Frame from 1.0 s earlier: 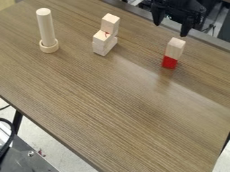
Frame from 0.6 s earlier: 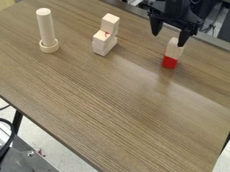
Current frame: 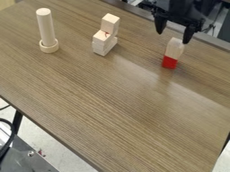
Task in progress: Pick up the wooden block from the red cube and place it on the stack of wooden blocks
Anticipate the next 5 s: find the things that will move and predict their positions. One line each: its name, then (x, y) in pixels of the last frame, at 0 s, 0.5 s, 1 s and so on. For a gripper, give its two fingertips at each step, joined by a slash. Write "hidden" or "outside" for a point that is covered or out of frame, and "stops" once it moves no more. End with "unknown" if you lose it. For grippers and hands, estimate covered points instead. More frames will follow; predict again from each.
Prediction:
plain wooden cube: (175, 48) (175, 47) (170, 40) (166, 32) (162, 25) (123, 18) (110, 19) (103, 21) (97, 24) stops
black robot gripper: (160, 34)/(185, 44) (161, 35)/(187, 44) (158, 32)/(181, 40) (155, 30)/(176, 35) (152, 27)/(171, 31) (113, 19)/(132, 25) (100, 20)/(118, 26) (94, 23)/(112, 28) (88, 25)/(105, 30) stops

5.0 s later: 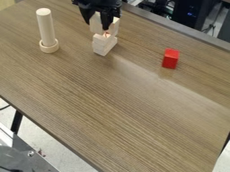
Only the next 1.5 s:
plain wooden cube: (98, 23) (98, 28) (99, 30) (101, 27)
black robot gripper: (89, 25)/(106, 30) (89, 30)/(105, 35) (89, 31)/(106, 37) (91, 29)/(107, 34)

